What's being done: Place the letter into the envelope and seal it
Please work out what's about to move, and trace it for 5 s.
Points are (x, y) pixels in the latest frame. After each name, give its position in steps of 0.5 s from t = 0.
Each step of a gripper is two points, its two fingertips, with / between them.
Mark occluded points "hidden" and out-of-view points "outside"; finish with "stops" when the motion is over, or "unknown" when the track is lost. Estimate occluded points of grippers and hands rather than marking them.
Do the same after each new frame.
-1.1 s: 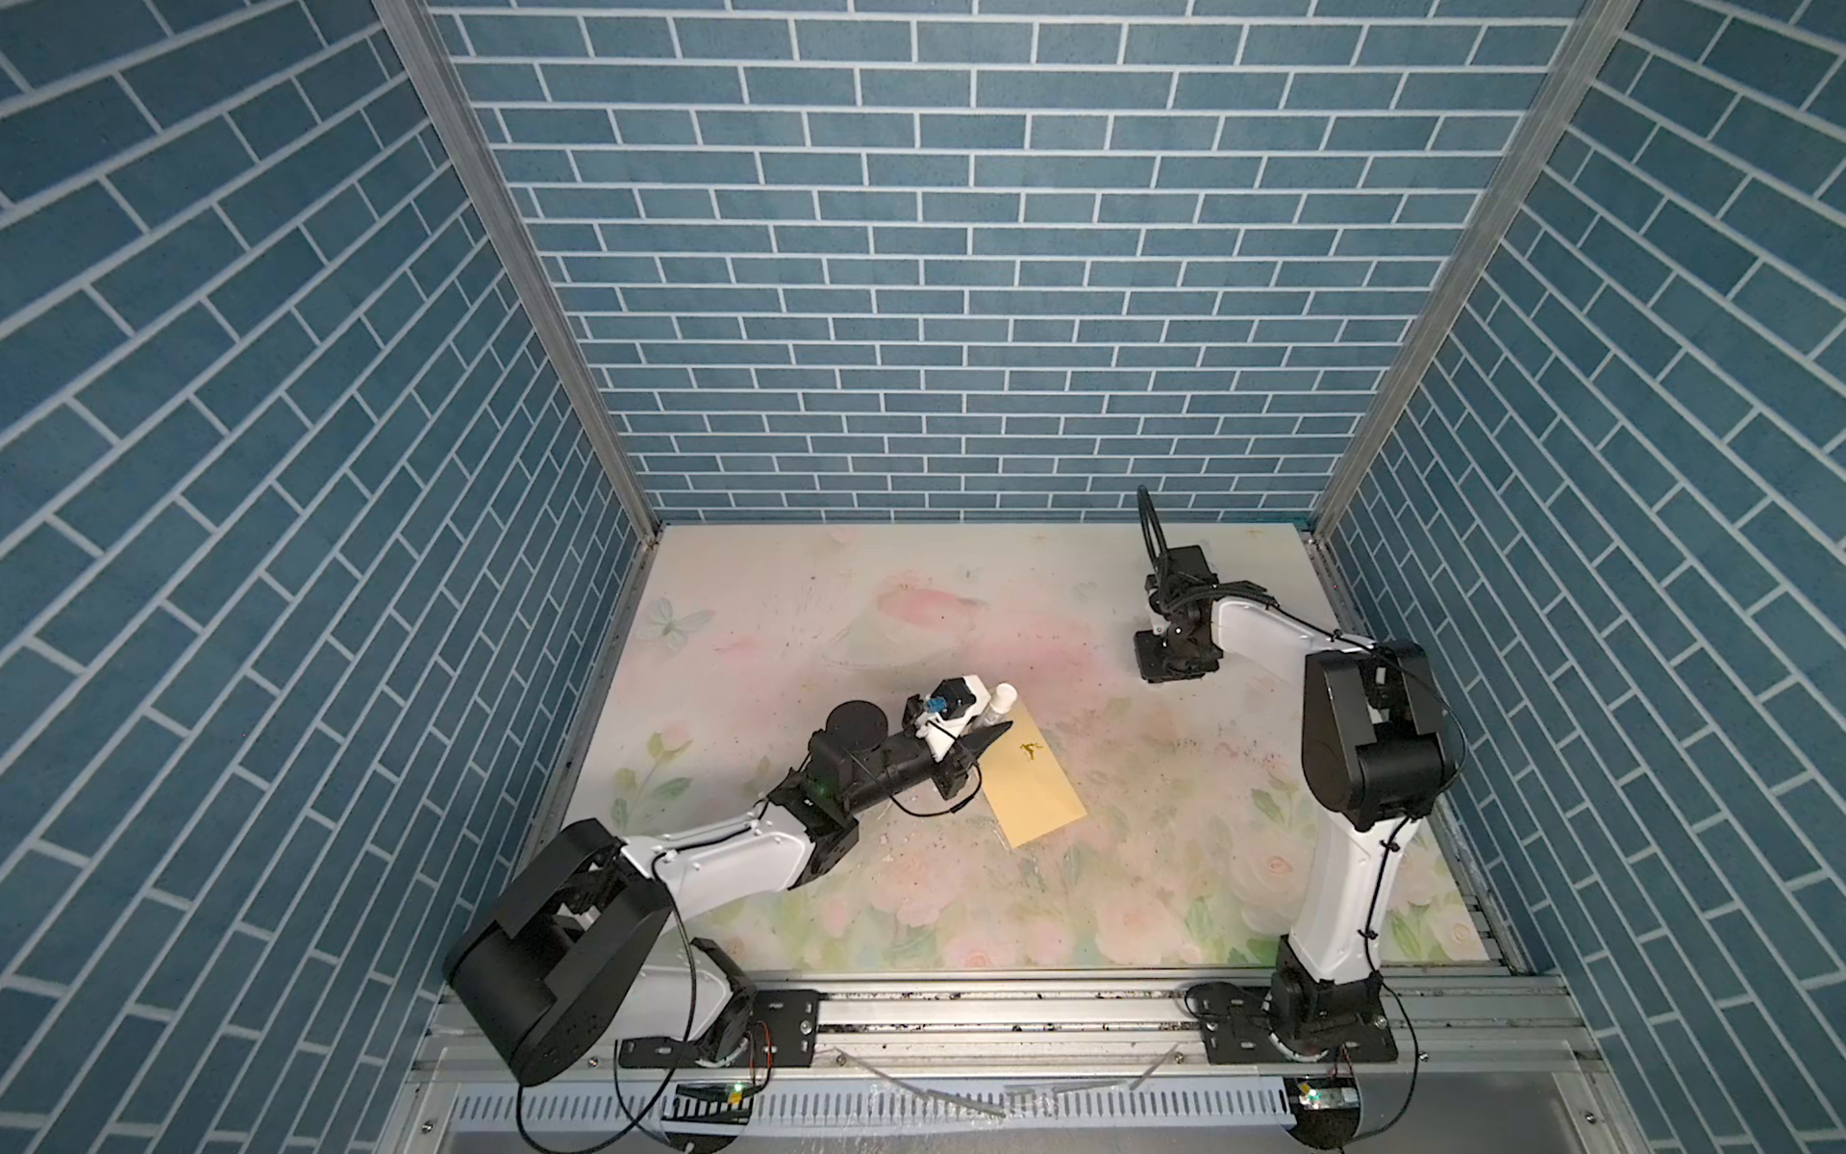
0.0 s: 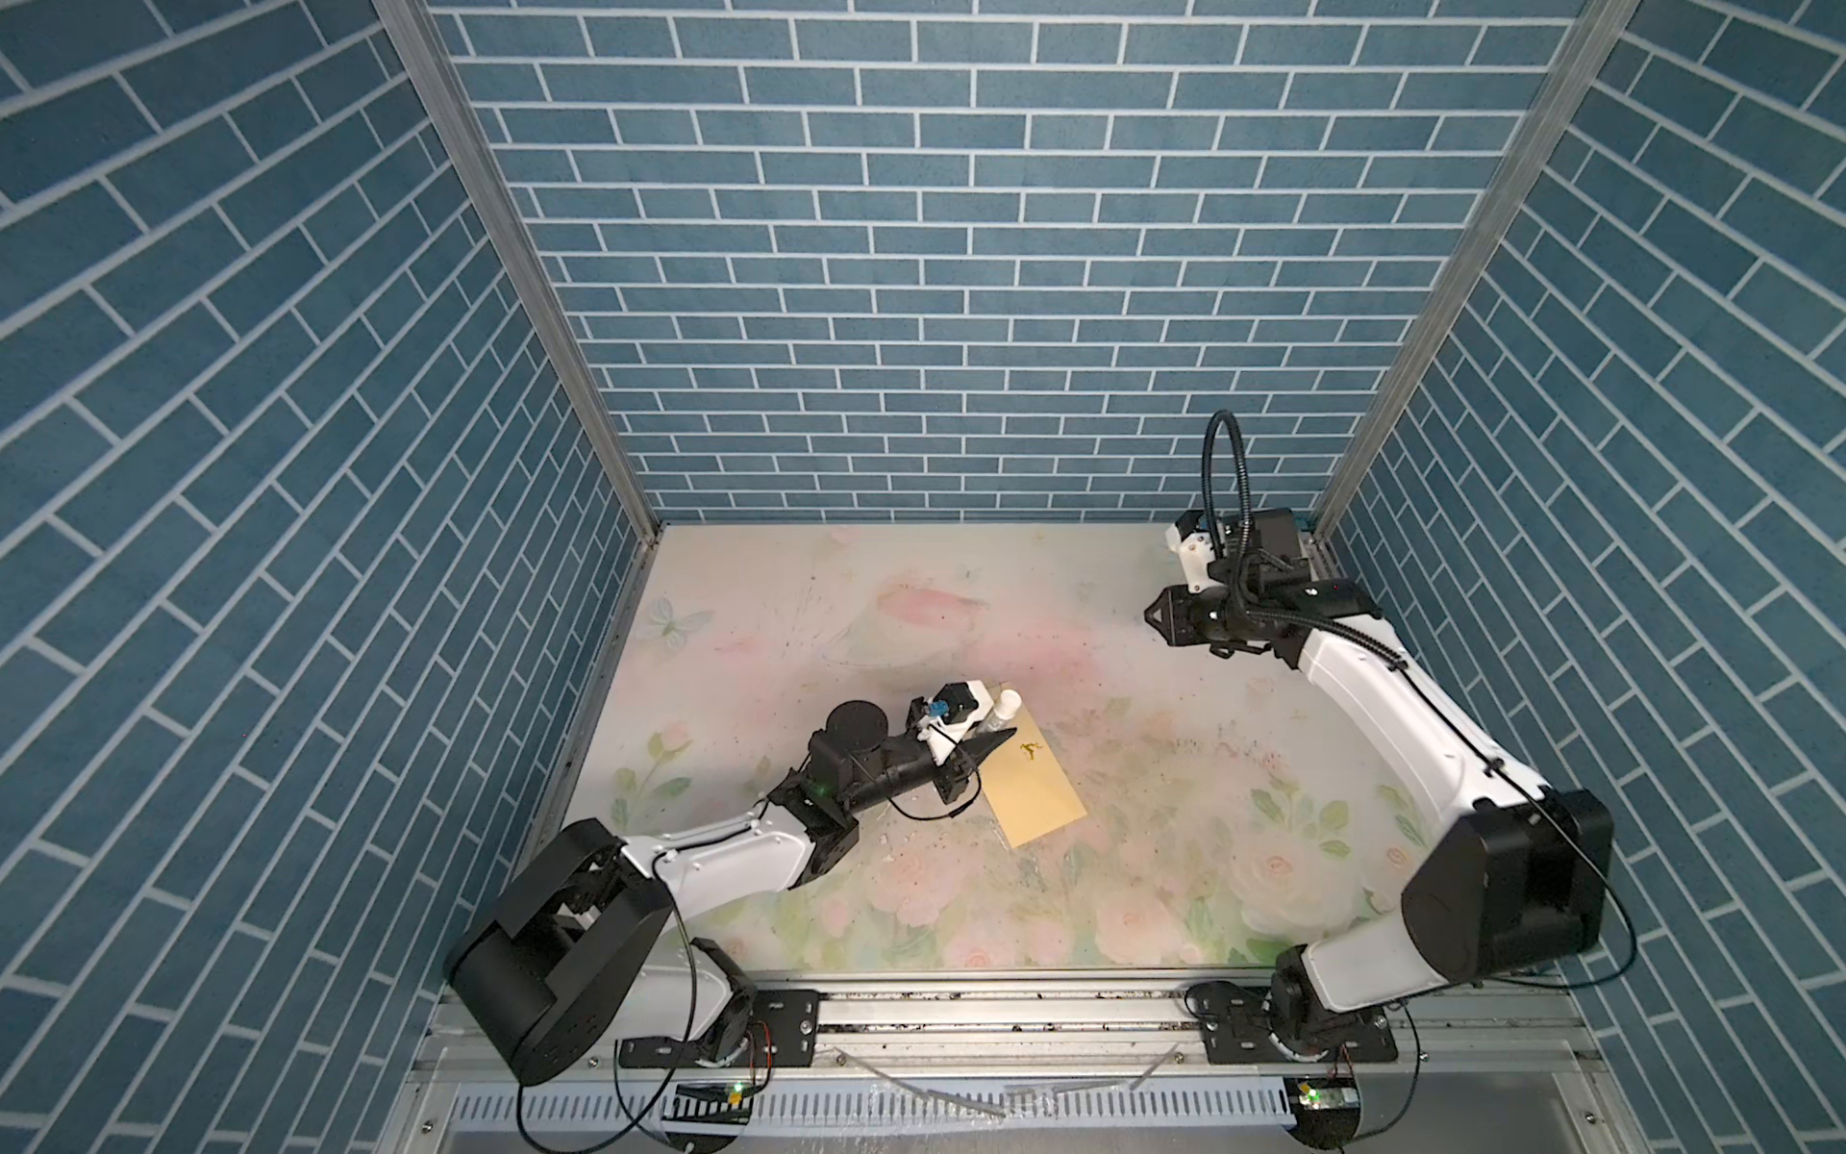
white glue stick: (995, 715) (997, 720) (999, 724) (1001, 728) (999, 731) (995, 737) (989, 747) (983, 758) (976, 764) (973, 728) hidden
robot's left gripper: (1004, 712)/(1015, 730) (1011, 723)/(1020, 742) (1013, 725)/(1021, 744) (1013, 725)/(1022, 744) (1013, 726)/(1022, 745) (1013, 730)/(1021, 749) (1012, 737)/(1020, 755) (1003, 747)/(1012, 764) (984, 766)/(994, 781) (988, 726)/(999, 741) (928, 671)/(945, 676)
robot's right gripper: (1145, 616)/(1160, 615) (1066, 668)/(1076, 662) (1038, 699)/(1047, 691) (1025, 708)/(1034, 700) (1018, 708)/(1028, 701) (1014, 712)/(1024, 704) (1007, 723)/(1017, 713) (995, 736)/(1006, 726) (975, 753)/(986, 745) (979, 711)/(996, 696) (1032, 660)/(1078, 635)

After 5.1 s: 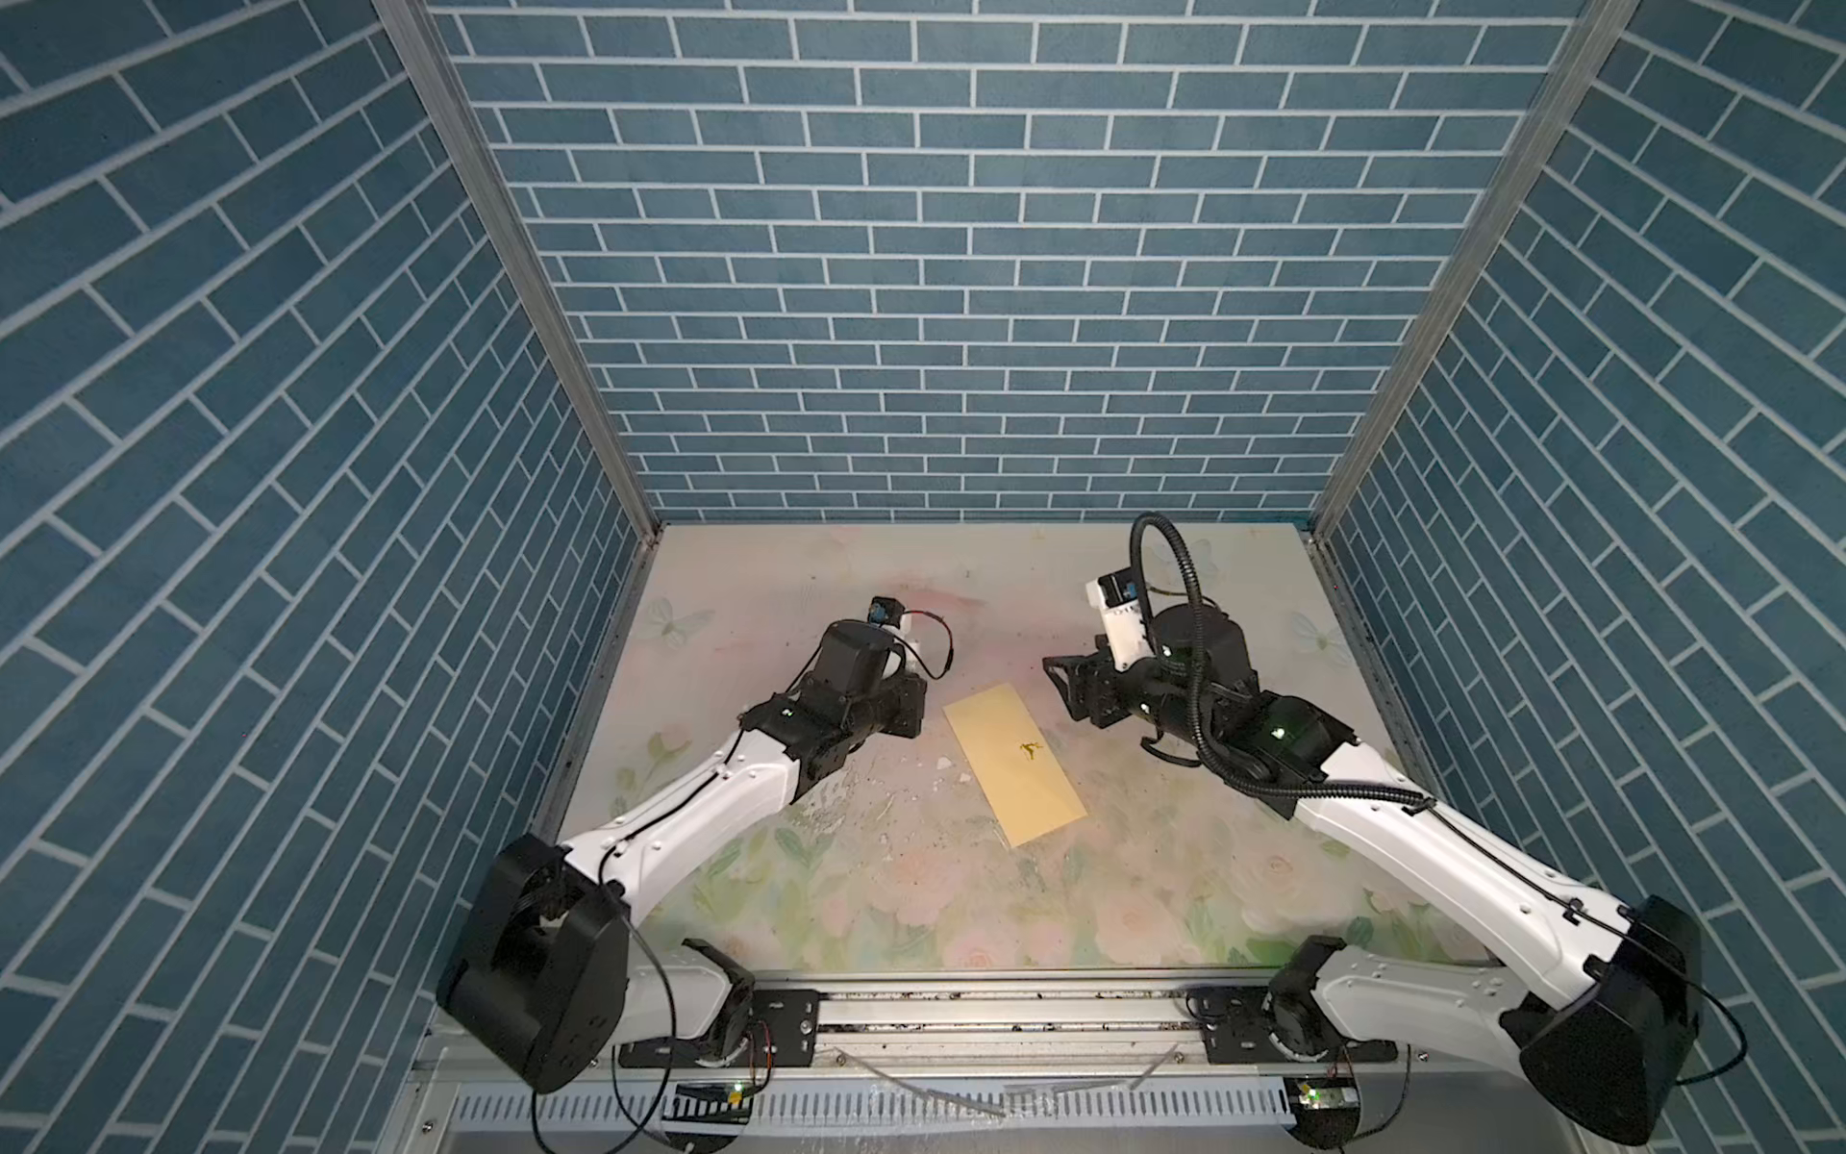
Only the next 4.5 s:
robot's left gripper: (909, 682)/(927, 685) (884, 720)/(901, 721) (876, 737)/(893, 737) (874, 732)/(896, 732) (872, 730)/(898, 729) (853, 689)/(892, 686) (737, 669)/(812, 667) (694, 682)/(769, 674) (709, 692)/(780, 688) (717, 677)/(789, 676)
robot's right gripper: (1044, 662)/(1092, 642) (1049, 674)/(1098, 660) (1043, 690)/(1092, 676) (1044, 690)/(1093, 676) (1047, 693)/(1096, 679) (1063, 693)/(1118, 680) (1206, 682)/(1281, 693) (1264, 709)/(1339, 729) (1249, 689)/(1322, 700) (1226, 692)/(1295, 701)

